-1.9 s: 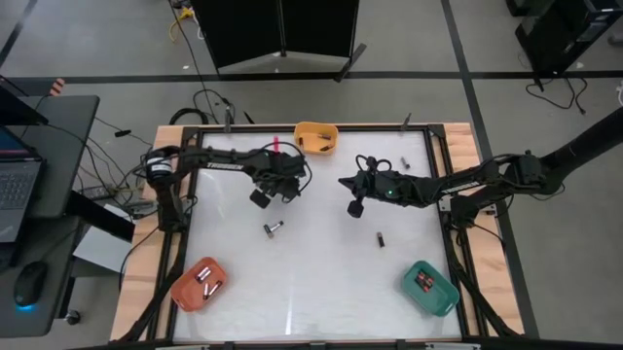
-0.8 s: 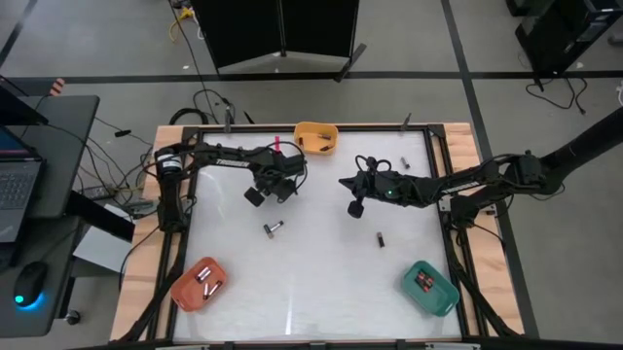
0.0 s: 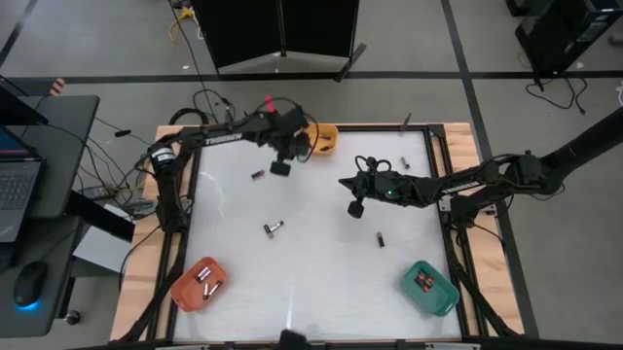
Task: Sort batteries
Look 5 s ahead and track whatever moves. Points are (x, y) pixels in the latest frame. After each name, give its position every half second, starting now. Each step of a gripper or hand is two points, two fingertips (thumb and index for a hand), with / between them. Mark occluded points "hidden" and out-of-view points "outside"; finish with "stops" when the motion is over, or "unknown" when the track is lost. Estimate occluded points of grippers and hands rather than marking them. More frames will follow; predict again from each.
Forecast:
robot's left gripper: (295, 153)/(294, 155) (313, 141)/(313, 143) (312, 141)/(312, 144) (313, 138)/(312, 143) (318, 130)/(318, 130) (337, 115)/(337, 115) (344, 119)/(344, 119) (307, 158)/(307, 158) (291, 192)/(291, 192) (287, 199)/(287, 199) (271, 177)/(271, 178)

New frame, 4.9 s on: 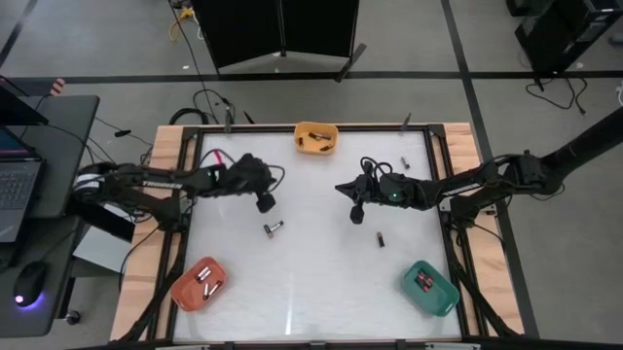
pink and black battery: hidden hidden hidden hidden (304, 172) (312, 173) (325, 174) (329, 175) (333, 179) (339, 186) hidden
robot's left gripper: (276, 181)/(276, 181) (261, 175)/(264, 180) (257, 173)/(263, 180) (259, 179)/(260, 181) (302, 170)/(302, 172) (313, 172)/(313, 175) (329, 174)/(328, 177) (333, 177)/(333, 180) (333, 173)/(333, 181) (329, 163)/(330, 172) (326, 158)/(327, 167)
robot's right gripper: (335, 188)/(335, 187) (336, 189)/(336, 188) (337, 190)/(337, 190) (338, 191)/(338, 191) (331, 192)/(331, 192) (328, 181)/(329, 176) (325, 178)/(327, 168) (326, 175)/(327, 171) (328, 173)/(329, 170) (339, 197)/(340, 193) (376, 248)/(377, 245)

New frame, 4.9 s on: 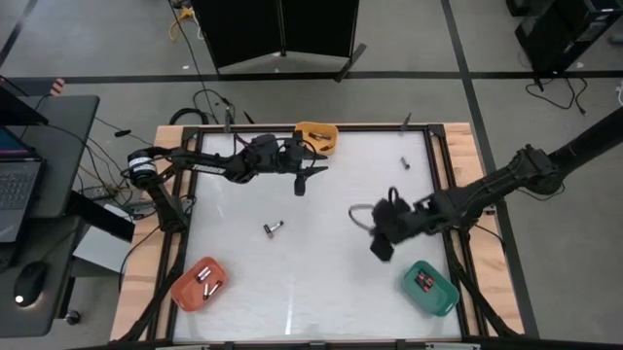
robot's left gripper: (327, 158)/(328, 167) (324, 160)/(325, 169) (324, 159)/(325, 168) (324, 159)/(325, 168) (324, 159)/(325, 168) (324, 159)/(325, 168) (322, 156)/(323, 164) (307, 164)/(308, 168) (306, 165)/(306, 168) (306, 165)/(306, 168) (305, 178)/(305, 180)
robot's right gripper: (370, 233)/(372, 230) (405, 281)/(408, 278) (418, 291)/(421, 288) (420, 284)/(422, 281) (420, 285)/(424, 281) (422, 287)/(429, 280) (405, 227)/(415, 220) (398, 177)/(406, 171) (401, 167)/(410, 162) stops

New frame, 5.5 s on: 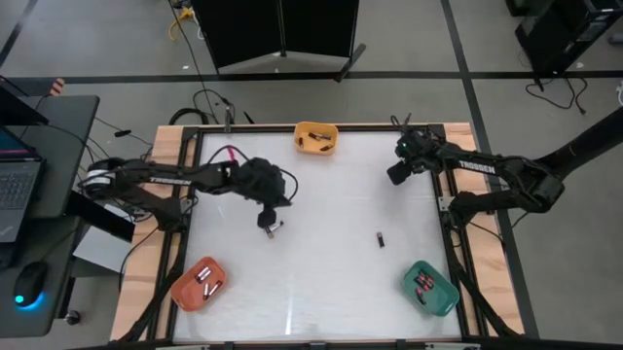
robot's left gripper: (291, 204)/(291, 205) (276, 218)/(277, 221) (278, 219)/(282, 228) (278, 219)/(282, 227) (280, 218)/(281, 221) (302, 166)/(303, 168) (316, 136)/(317, 138) (312, 141)/(312, 143) (302, 168)/(303, 171) (259, 217)/(259, 220) (217, 266)/(218, 268)
robot's right gripper: (400, 169)/(407, 165) (389, 170)/(396, 165) (385, 169)/(391, 163) (382, 167)/(388, 161) (377, 168)/(382, 163) (371, 169)/(376, 163) (363, 173)/(363, 173) (361, 176)/(361, 176) (359, 179)/(359, 179) (343, 182)/(343, 181) (331, 182)/(331, 182)

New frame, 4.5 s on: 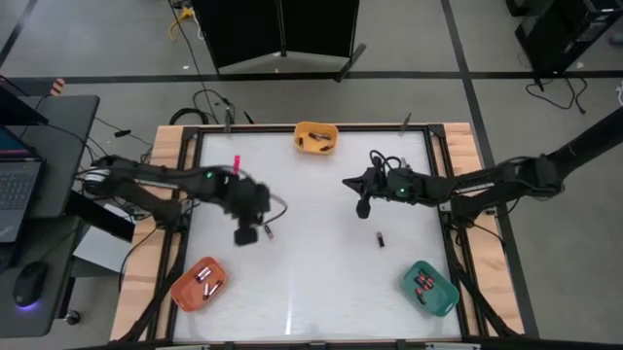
robot's left gripper: (259, 217)/(259, 220) (217, 266)/(218, 268) (215, 278)/(216, 280) (212, 273)/(214, 275) (210, 275)/(213, 279) (201, 268)/(204, 272) (256, 233)/(256, 233) (295, 208)/(295, 208) (314, 200)/(314, 200) stops
robot's right gripper: (343, 182)/(343, 181) (331, 182)/(331, 182) (331, 182)/(331, 181) (331, 181)/(331, 181) (331, 180)/(331, 180) (331, 178)/(332, 175) (332, 178)/(332, 177) (352, 203)/(352, 203) (378, 232)/(381, 231) (382, 239)/(388, 235) (381, 244)/(387, 240)

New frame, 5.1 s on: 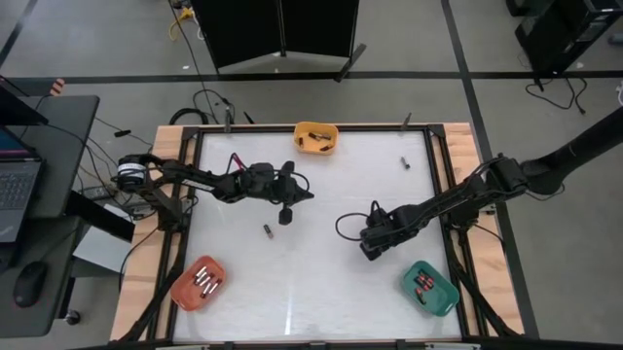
hand on the right: outside outside outside outside (366, 340)/(359, 324) (366, 333)/(358, 316) (365, 330)/(358, 312) (366, 328)/(361, 309) (377, 333)/(374, 314) (394, 340)/(392, 325) outside
robot's left gripper: (314, 196)/(314, 196) (301, 186)/(301, 186) stops
robot's right gripper: (381, 244)/(386, 240) (377, 233)/(379, 230) (345, 178)/(347, 175) (325, 144)/(326, 141) (324, 140)/(325, 138) (324, 140)/(325, 137) (325, 142)/(325, 139) (325, 142)/(326, 138) (325, 139)/(326, 132) (359, 132)/(364, 125) (395, 159)/(401, 154)

